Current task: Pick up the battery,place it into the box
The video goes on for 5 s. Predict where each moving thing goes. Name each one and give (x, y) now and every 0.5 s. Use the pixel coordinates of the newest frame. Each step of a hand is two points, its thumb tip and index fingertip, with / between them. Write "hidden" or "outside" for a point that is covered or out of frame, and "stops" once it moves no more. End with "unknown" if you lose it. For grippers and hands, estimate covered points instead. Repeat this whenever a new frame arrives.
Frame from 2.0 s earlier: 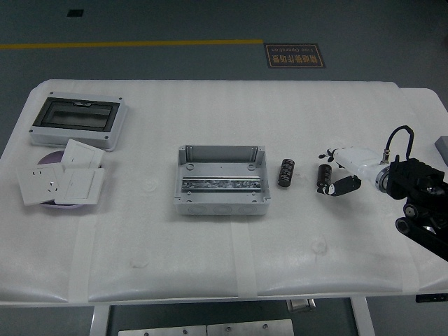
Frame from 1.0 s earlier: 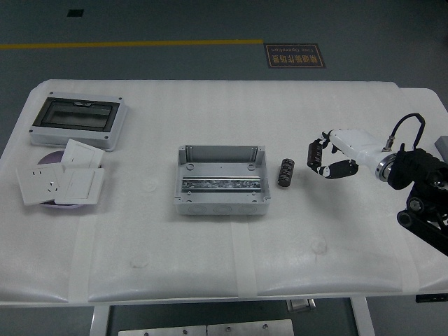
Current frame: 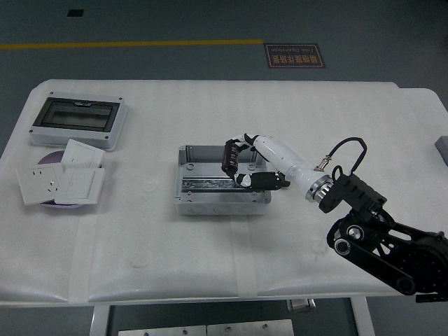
black cylindrical battery: (230, 158) (221, 167) stops
right robot hand: (229, 174)/(227, 142) (259, 154)/(263, 115) (283, 167)/(285, 133) (286, 179)/(289, 149) (280, 182)/(286, 152) (278, 183)/(284, 152) (278, 187)/(284, 155) (281, 185)/(284, 156) (286, 176)/(285, 156) (294, 171)/(289, 159) (305, 174)/(299, 160)

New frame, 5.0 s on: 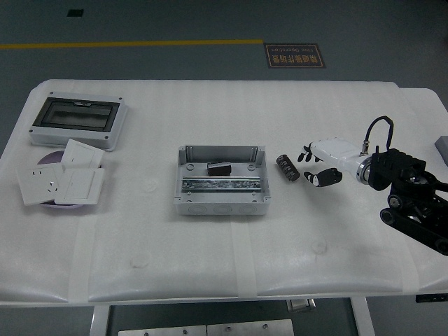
black cylindrical battery: (288, 168) (288, 168) (288, 168) (288, 168) (288, 168) (287, 169) (287, 170) (287, 171) (289, 154) (257, 134) (239, 150)
right robot hand: (305, 174)/(299, 160) (302, 182)/(287, 146) (292, 176)/(273, 142) (294, 175)/(274, 142) (297, 180)/(275, 149) (296, 185)/(276, 155) (294, 183)/(276, 157) (293, 181)/(277, 157) (294, 166)/(279, 139) (259, 149)/(251, 115) (241, 164)/(234, 131)

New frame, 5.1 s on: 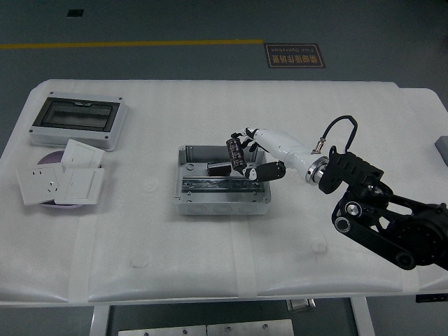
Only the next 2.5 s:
black cylindrical battery: (237, 155) (238, 189) stops
right robot hand: (238, 169)/(232, 136) (263, 154)/(272, 108) (325, 105)/(346, 66) (367, 68)/(388, 41) (390, 47)/(402, 27) (395, 41)/(407, 21)

